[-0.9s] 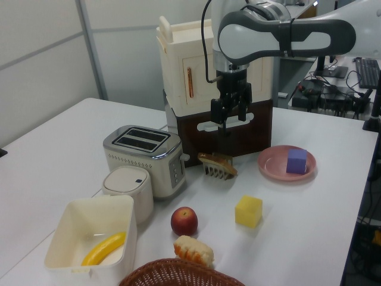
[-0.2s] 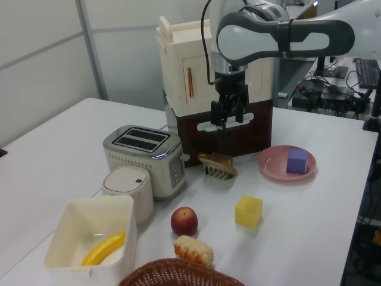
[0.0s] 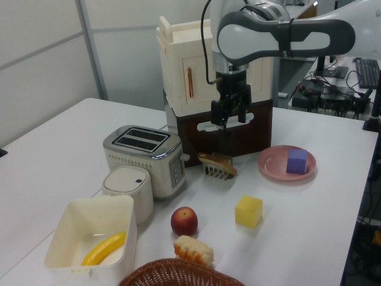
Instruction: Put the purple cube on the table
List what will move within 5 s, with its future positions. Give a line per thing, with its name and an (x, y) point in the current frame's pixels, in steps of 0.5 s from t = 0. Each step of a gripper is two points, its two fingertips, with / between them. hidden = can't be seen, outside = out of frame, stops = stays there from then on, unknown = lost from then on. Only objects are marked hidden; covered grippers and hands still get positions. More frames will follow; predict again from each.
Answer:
purple cube: (296, 161) (296, 161) (296, 161) (296, 161) (296, 161) (296, 161) (294, 156) (265, 153) (235, 159) (231, 174) (232, 182)
gripper: (241, 122)/(223, 135) (300, 117)/(277, 126) (294, 133)/(272, 142) (306, 137)/(284, 146) (313, 146)/(287, 149) (311, 158)/(285, 162) (304, 161)/(288, 163) (271, 148)/(256, 152) (245, 158)/(230, 164) (236, 167)/(222, 174) (237, 166)/(215, 179)

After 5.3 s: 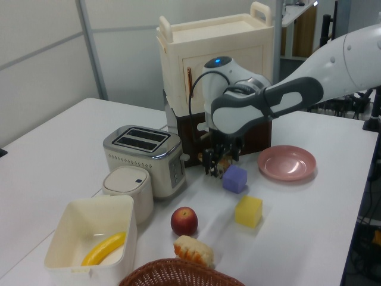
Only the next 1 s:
gripper: (235, 159)/(215, 173) (240, 129)/(219, 142) (228, 125)/(207, 138)

